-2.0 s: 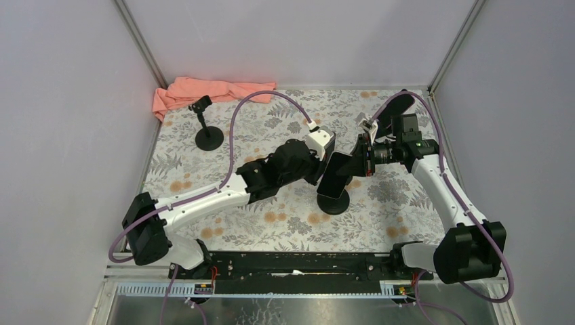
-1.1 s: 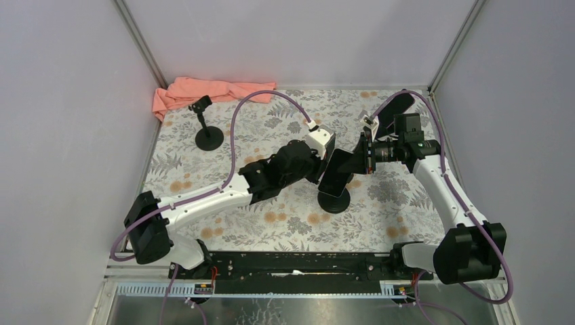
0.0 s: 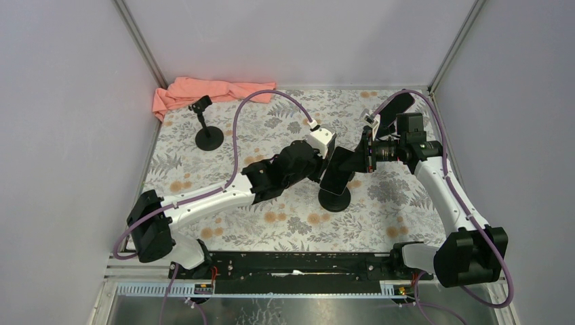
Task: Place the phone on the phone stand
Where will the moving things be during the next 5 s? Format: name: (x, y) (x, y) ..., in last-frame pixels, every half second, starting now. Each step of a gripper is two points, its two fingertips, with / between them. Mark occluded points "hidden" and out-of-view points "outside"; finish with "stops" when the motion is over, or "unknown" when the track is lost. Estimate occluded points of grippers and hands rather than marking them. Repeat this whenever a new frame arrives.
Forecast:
left gripper: (332, 153)/(322, 180) (332, 153)/(322, 180) (332, 153)/(322, 180) (333, 153)/(322, 179) (334, 153)/(324, 179) (334, 153)/(327, 177) (332, 153)/(333, 174) (330, 153)/(339, 171) (328, 153)/(341, 171) (324, 155)/(341, 172) (320, 157)/(339, 174)

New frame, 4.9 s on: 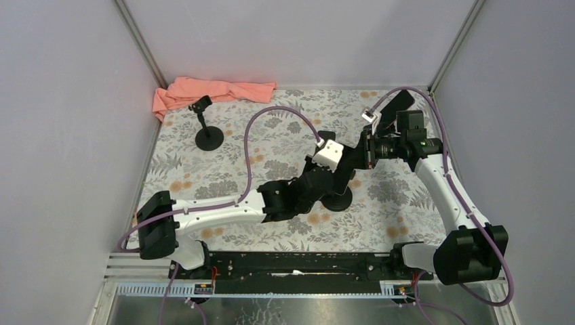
black smartphone: (341, 170) (345, 170) (359, 171) (358, 173) (356, 176) (355, 180) (355, 186) stops
black round-base phone stand: (336, 189) (347, 180) (382, 151) (383, 147) (383, 146) (384, 144) (385, 141) stops
left gripper: (321, 156)/(340, 174) (316, 160)/(336, 177) (310, 168)/(330, 182) (307, 172)/(324, 185) (304, 176)/(318, 188) (301, 181)/(312, 190) (293, 189)/(306, 198) (284, 193)/(300, 202) (276, 197)/(294, 206) (272, 199)/(291, 208) (273, 201)/(292, 209)
right gripper: (348, 157)/(345, 166) (352, 157)/(350, 167) (364, 157)/(366, 169) (363, 159)/(366, 170) (362, 162)/(365, 172) (360, 164)/(364, 173) (363, 168)/(369, 176) (370, 163)/(379, 169) (382, 143)/(391, 155) (386, 133)/(396, 147) (381, 135)/(392, 147)

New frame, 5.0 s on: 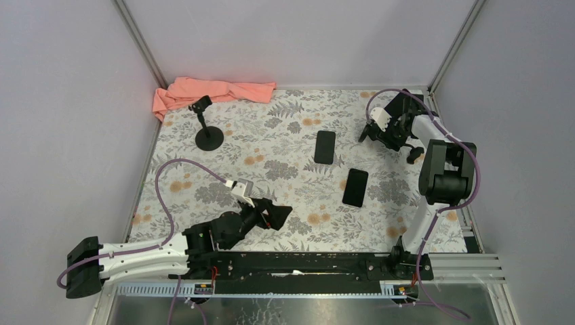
black round-base phone stand: (386, 139) (385, 141) (384, 140) (363, 173) (356, 189) (350, 192) (344, 193) (330, 197) (324, 190) stops
left gripper: (273, 201)/(292, 209) (275, 201)/(295, 209) (282, 198)/(298, 207) (289, 173)/(304, 178) (292, 150)/(322, 172) (310, 157)/(331, 180) (327, 184)/(325, 198) (310, 192)/(307, 206) (296, 184)/(294, 199) stops
right gripper: (381, 135)/(392, 147) (380, 136)/(391, 148) (377, 133)/(384, 144) (367, 168)/(369, 177) (357, 183)/(361, 193) (350, 188)/(355, 198) (346, 191)/(352, 201) (334, 160)/(358, 194) (357, 154)/(362, 182) (359, 160)/(361, 181) (349, 174)/(353, 188)

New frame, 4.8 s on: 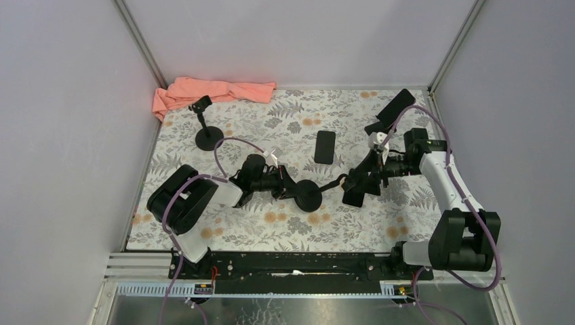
black round-base phone stand: (323, 189) (323, 186) (321, 183) (319, 180) (319, 179) (318, 180) (309, 180) stops
left gripper: (296, 183)/(294, 198) (296, 180)/(295, 193) (296, 179)/(294, 192) (296, 178)/(294, 191) (296, 178)/(294, 190) (295, 180)/(293, 192) (293, 182)/(290, 196) (290, 181)/(284, 192) (263, 183)/(275, 191) (273, 186)/(285, 193) (320, 195)/(322, 214)
right gripper: (351, 172)/(356, 189) (346, 176)/(350, 186) (341, 171)/(346, 179) (335, 166)/(342, 172) (330, 158)/(345, 157) (336, 158)/(357, 160) (357, 158)/(354, 170) (357, 161)/(356, 171) (358, 167)/(367, 176) (363, 168)/(375, 177) (369, 167)/(382, 177)

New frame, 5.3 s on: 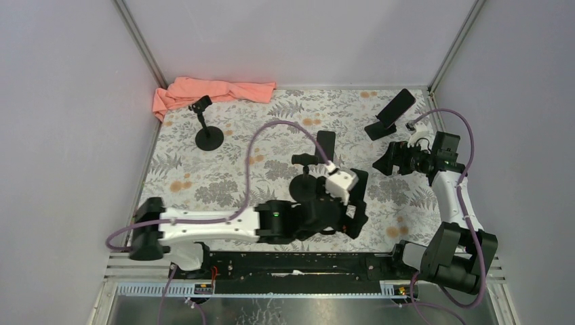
black smartphone: (355, 188) (355, 188) (355, 188) (355, 188) (355, 188) (355, 188) (357, 188) (355, 186) (358, 183) (359, 180) (361, 175)
left gripper: (366, 204)/(358, 236) (343, 167)/(374, 208) (346, 163)/(374, 199) (347, 166)/(377, 195) (349, 169)/(380, 192) (350, 170)/(381, 193) (343, 172)/(373, 195) (343, 172)/(368, 193) (352, 171)/(371, 188) (348, 175)/(366, 194) (339, 185)/(355, 207)
right gripper: (372, 165)/(385, 175) (377, 162)/(389, 171) (376, 162)/(389, 171) (376, 161)/(389, 171) (377, 161)/(389, 171) (379, 161)/(391, 171) (376, 161)/(388, 171) (369, 165)/(381, 174) (365, 167)/(373, 180) (365, 165)/(370, 174) (366, 161)/(369, 168)

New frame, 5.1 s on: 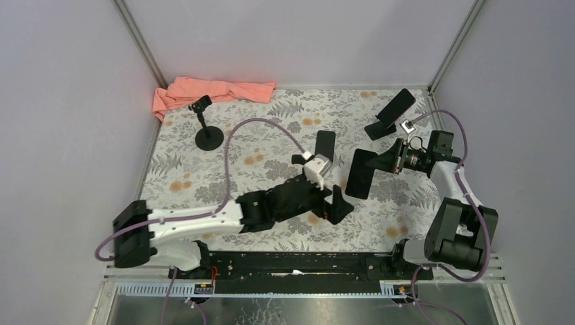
black smartphone: (361, 174) (356, 176) (346, 184) (339, 190) (335, 193) (334, 198) (334, 203) (339, 202) (345, 196) stops
left gripper: (338, 187)/(353, 209) (321, 199)/(332, 217) (325, 196)/(333, 213) (327, 196)/(335, 210) (325, 198)/(333, 211) (324, 202)/(331, 214) (323, 205)/(330, 218) (318, 199)/(325, 212) (304, 175)/(307, 189) (294, 153)/(292, 165) (296, 153)/(293, 164)
right gripper: (367, 161)/(368, 167) (360, 162)/(362, 169) (350, 171)/(351, 177) (346, 174)/(346, 184) (345, 171)/(345, 187) (342, 178)/(343, 192) (336, 189)/(341, 198) (343, 188)/(347, 197) (355, 183)/(357, 192) stops

